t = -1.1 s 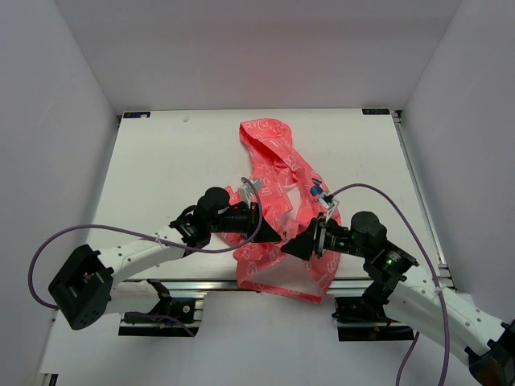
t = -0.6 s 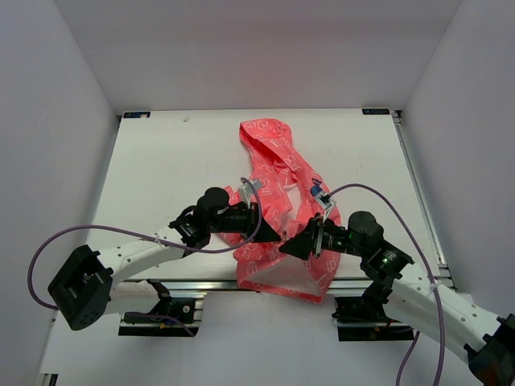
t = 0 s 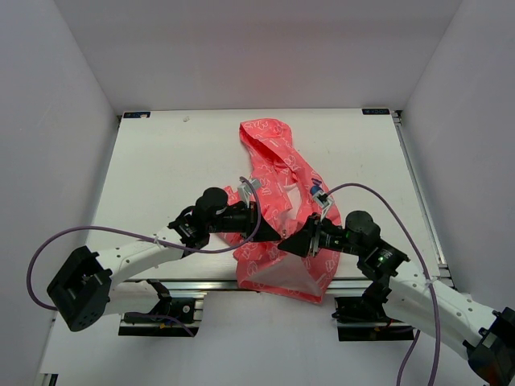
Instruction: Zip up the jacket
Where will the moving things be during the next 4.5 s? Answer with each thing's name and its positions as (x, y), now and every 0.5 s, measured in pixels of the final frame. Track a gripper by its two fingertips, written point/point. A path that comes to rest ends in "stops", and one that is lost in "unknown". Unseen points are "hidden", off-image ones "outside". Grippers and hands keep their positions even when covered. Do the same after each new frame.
pink hooded jacket: (282, 217) (282, 217) (282, 217) (282, 217) (281, 217) (280, 215) (272, 198) stops
robot's left gripper: (281, 237)/(281, 237) (281, 238)/(281, 238) (281, 240)/(281, 240) (279, 241)/(279, 241) (276, 253)/(276, 253) (269, 271)/(269, 271) (263, 251)/(263, 251) (252, 273)/(271, 271) (211, 198)/(234, 188) (153, 177)/(171, 159)
robot's right gripper: (277, 245)/(280, 243) (279, 241)/(279, 241) (282, 238)/(282, 238) (280, 227)/(280, 227) (279, 207)/(279, 207) (290, 164)/(290, 164) (270, 130)/(270, 130) (275, 122)/(289, 125) (317, 127)/(338, 131) (356, 169)/(382, 179)

